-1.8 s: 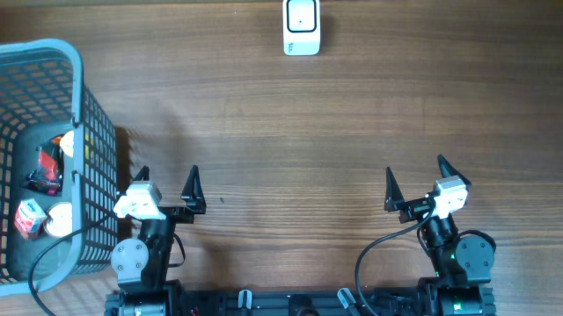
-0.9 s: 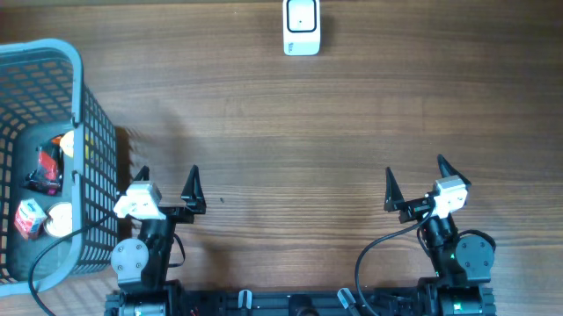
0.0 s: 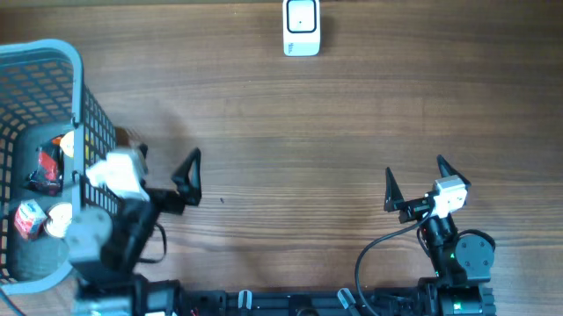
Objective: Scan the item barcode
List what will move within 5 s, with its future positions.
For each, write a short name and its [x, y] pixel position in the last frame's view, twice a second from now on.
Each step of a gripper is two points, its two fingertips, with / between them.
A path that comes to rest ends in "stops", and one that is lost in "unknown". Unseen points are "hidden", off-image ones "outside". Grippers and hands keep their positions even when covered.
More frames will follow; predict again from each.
small yellow bottle: [75, 145] [75, 145] [75, 145] [75, 145] [75, 145] [71, 141] [47, 123] [101, 109] [190, 99] [263, 99] [265, 113]
robot's left gripper: [147, 145]/[195, 149] [45, 82]/[103, 58] outside/[12, 107] [60, 151]/[81, 112] [74, 164]/[90, 134] [79, 161]/[89, 144] [18, 130]/[27, 107] [49, 101]/[54, 79] [194, 48]/[206, 33] [251, 93]/[266, 83] [252, 111]/[274, 99]

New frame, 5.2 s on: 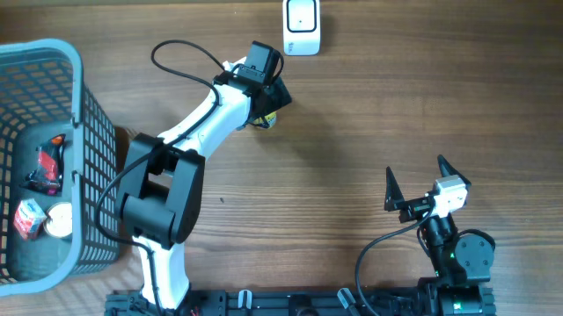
round metal can: [61, 219] [61, 219] [61, 219] hidden hidden hidden hidden hidden [185, 52] [243, 91] [288, 134]
robot's left gripper: [246, 113]/[280, 95] outside/[34, 62] [41, 207]/[51, 158] [69, 236]/[75, 192] [69, 242]/[69, 199] [70, 233]/[68, 206] [68, 223]/[65, 194] [9, 143]/[2, 110] [110, 62]/[112, 37] [263, 91]/[288, 88] [269, 141]/[294, 154]

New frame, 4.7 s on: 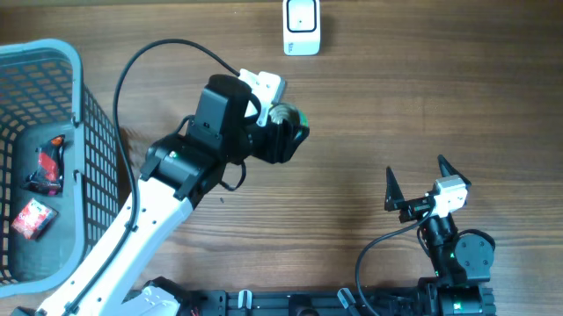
round metal can: [288, 121] [288, 145] [296, 155] [297, 163] stops
robot's left gripper: [276, 118]/[304, 128] [273, 153]/[295, 168] [285, 146]/[304, 162] [290, 141]/[304, 170] [288, 130]/[304, 165] [69, 71]/[136, 48] [18, 220]/[37, 175] [35, 234]/[56, 194] [11, 248]/[30, 206] [24, 239]/[41, 198] [31, 232]/[42, 203]

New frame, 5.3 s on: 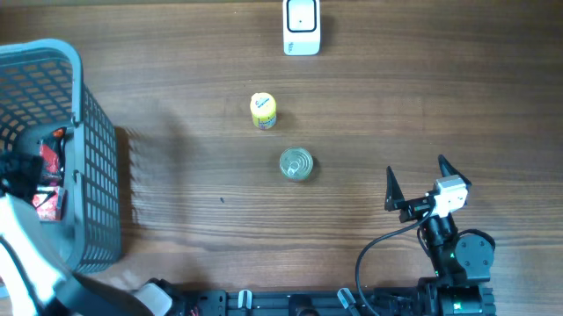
small red and white pack: [47, 203] [47, 204] [49, 206] [45, 195] [19, 132] [114, 106] [220, 127] [226, 144] stops
robot's left gripper: [19, 196]/[28, 163] [19, 212]/[29, 163] [46, 222]/[48, 180] [52, 207]/[53, 187] outside [121, 76]/[126, 63] [211, 142]/[224, 133] [188, 117]/[229, 97] outside outside/[3, 131] [14, 155]/[47, 125]

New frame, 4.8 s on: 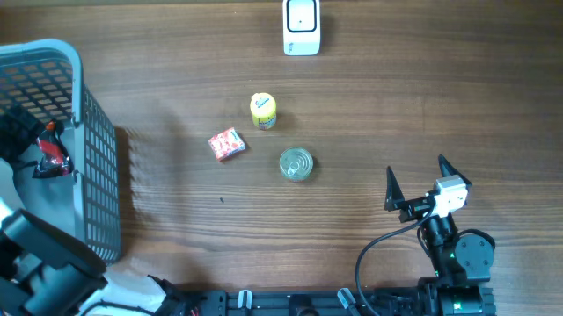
black and red pouch with orange cap: [52, 153] [52, 153] [54, 149] [57, 146] [55, 134] [31, 123] [51, 127] [153, 66] [226, 60] [231, 70] [235, 80]
robot's left gripper: outside/[32, 120] [39, 153]/[67, 129] [49, 143]/[56, 138] [55, 137]/[55, 136] [51, 117]/[51, 117] [11, 112]/[11, 112] [35, 114]/[35, 114] [142, 58]/[142, 57] [216, 53]/[216, 53] [227, 71]/[226, 71] [237, 76]/[237, 76]

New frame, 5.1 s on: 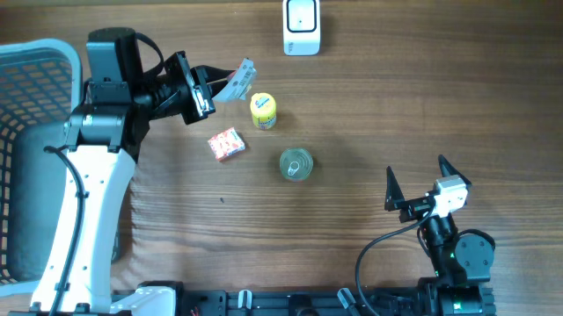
black and red pouch with orange cap: [236, 82] [259, 50] [275, 30] [281, 21] [288, 12] [291, 9] [289, 7] hidden [371, 102] [383, 119] [397, 140]
robot's left gripper: [237, 76]/[237, 76] [242, 36]/[242, 36] [256, 6]/[256, 6] outside outside outside outside outside [370, 69]/[370, 69] [401, 114]/[402, 114] [417, 123]/[417, 124]
robot's right gripper: [389, 168]/[437, 157] [389, 168]/[437, 157] [389, 168]/[437, 157] [389, 168]/[437, 157] [389, 168]/[437, 157] [389, 168]/[437, 157] [389, 168]/[437, 157] [389, 168]/[437, 157] [389, 168]/[437, 157] [391, 171]/[436, 163] [428, 182]/[473, 188]

